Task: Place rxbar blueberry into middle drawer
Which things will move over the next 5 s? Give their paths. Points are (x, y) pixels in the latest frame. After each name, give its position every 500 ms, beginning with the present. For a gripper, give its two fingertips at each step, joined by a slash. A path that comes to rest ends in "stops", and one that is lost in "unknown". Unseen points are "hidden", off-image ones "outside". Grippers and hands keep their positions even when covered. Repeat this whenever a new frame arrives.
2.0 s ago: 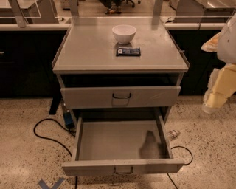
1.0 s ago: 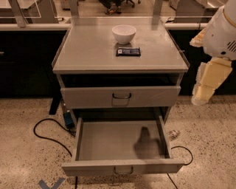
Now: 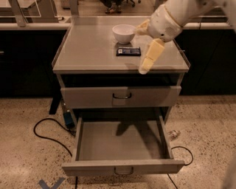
robot gripper with yellow fingers: (142, 72)/(133, 32) (139, 65)/(132, 26) (142, 63)/(137, 25) (145, 64)/(143, 34) (147, 65)/(147, 35) (137, 60)/(139, 29) (135, 55)/(138, 21) (132, 58)/(134, 26) (130, 62)/(131, 31) (126, 66)/(127, 38) (126, 72)/(129, 46)

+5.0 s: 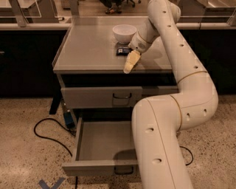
dark blue snack bar: (128, 52) (129, 52) (129, 52) (129, 54) (128, 56) (128, 59) (128, 61) (146, 52) (167, 40) (175, 36) (184, 33)
robot gripper with yellow fingers: (126, 72)/(129, 46) (126, 71)/(128, 46) (125, 71)/(127, 47) (125, 71)/(126, 48) (125, 70)/(126, 50) (124, 68)/(125, 52) (124, 65)/(124, 56) (141, 56)/(143, 45) (162, 44)/(166, 31) (169, 42)/(172, 28) (176, 40)/(181, 23)

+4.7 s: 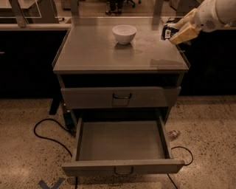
dark blue snack bar: (177, 35) (187, 32) (189, 46) (188, 71) (184, 89) (176, 100) (167, 113) (156, 125) (144, 134) (139, 138) (133, 142)
robot gripper with yellow fingers: (171, 41)/(174, 27) (179, 39)/(184, 22) (181, 54)/(186, 35) (180, 79)/(185, 61) (176, 97)/(181, 80) (170, 106)/(174, 91) (161, 119)/(164, 104) (150, 131)/(153, 117) (139, 140)/(142, 126) (133, 143)/(136, 130) (128, 146)/(130, 134)

